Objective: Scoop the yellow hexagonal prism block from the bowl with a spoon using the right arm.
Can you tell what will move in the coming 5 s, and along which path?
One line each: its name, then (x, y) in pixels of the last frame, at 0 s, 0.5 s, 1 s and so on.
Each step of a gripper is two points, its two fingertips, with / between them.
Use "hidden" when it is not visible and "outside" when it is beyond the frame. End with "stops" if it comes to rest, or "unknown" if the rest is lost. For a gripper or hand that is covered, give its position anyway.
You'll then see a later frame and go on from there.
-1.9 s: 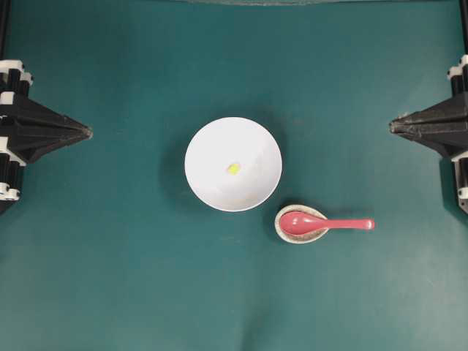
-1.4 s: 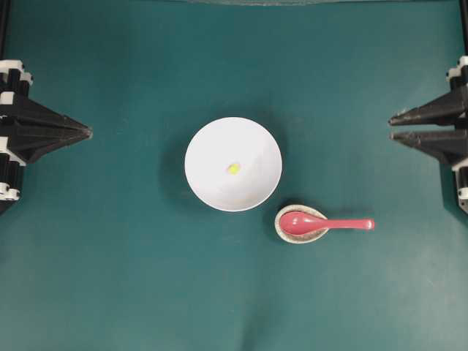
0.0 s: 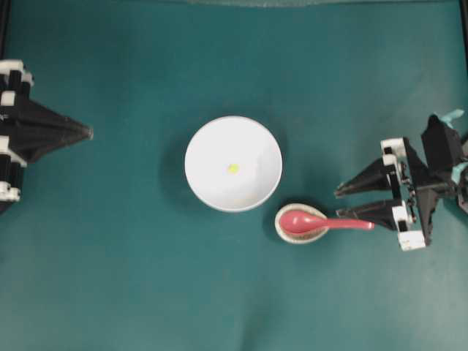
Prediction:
red spoon: (322, 223) (322, 223) (322, 223) (322, 223) (322, 223) (322, 223) (320, 223) (310, 225) (301, 218) (291, 196) (281, 174)
robot's left gripper: (85, 122)/(85, 129) (86, 123)/(85, 130) (86, 123)/(86, 130) (86, 123)/(85, 130) (86, 122)/(86, 130) (86, 123)/(86, 130) (86, 123)/(86, 130) (86, 122)/(85, 129) (74, 117)/(73, 125) (70, 120)/(70, 128) (74, 119)/(74, 127)
robot's right gripper: (344, 220)/(339, 182) (342, 236)/(339, 200) (340, 242)/(338, 206) (340, 240)/(337, 204) (339, 239)/(337, 203) (339, 239)/(337, 203) (339, 240)/(337, 204) (335, 235)/(334, 211) (316, 230)/(315, 205) (301, 214)/(302, 188) (299, 183)/(302, 160)

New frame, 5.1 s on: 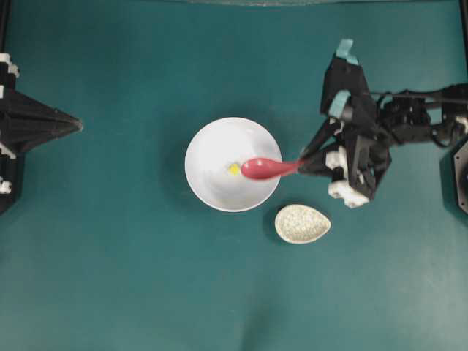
red spoon: (279, 168) (274, 165) (270, 161) (266, 162) (260, 165) (252, 167) (242, 165) (231, 161) (224, 160) stops
yellow hexagonal block: (233, 169) (233, 169) (233, 169) (233, 169) (230, 168) (222, 167) (212, 164) (202, 160) (197, 159) stops
robot's left gripper: (75, 115)/(75, 122) (80, 104)/(80, 111) stops
robot's right gripper: (298, 174)/(302, 151) (293, 158)/(299, 136) (290, 158)/(299, 136) (284, 168)/(292, 145) (277, 173)/(285, 151) (265, 174)/(273, 153) (246, 166)/(254, 144) (236, 164)/(243, 141) (235, 163)/(242, 141) (230, 165)/(237, 142) (235, 167)/(242, 144)

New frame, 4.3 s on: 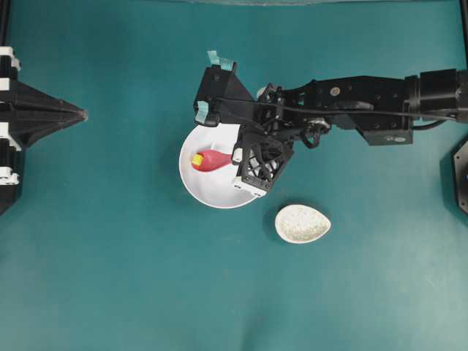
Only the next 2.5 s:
red spoon: (222, 160) (223, 161) (227, 155) (234, 145) (246, 135) (247, 134)
yellow hexagonal block: (197, 159) (197, 160) (201, 155) (208, 144) (226, 133) (229, 132)
robot's right gripper: (230, 163)/(238, 141) (233, 166)/(240, 143) (239, 163)/(246, 139) (254, 154)/(260, 129) (274, 144)/(279, 117) (275, 144)/(280, 117)

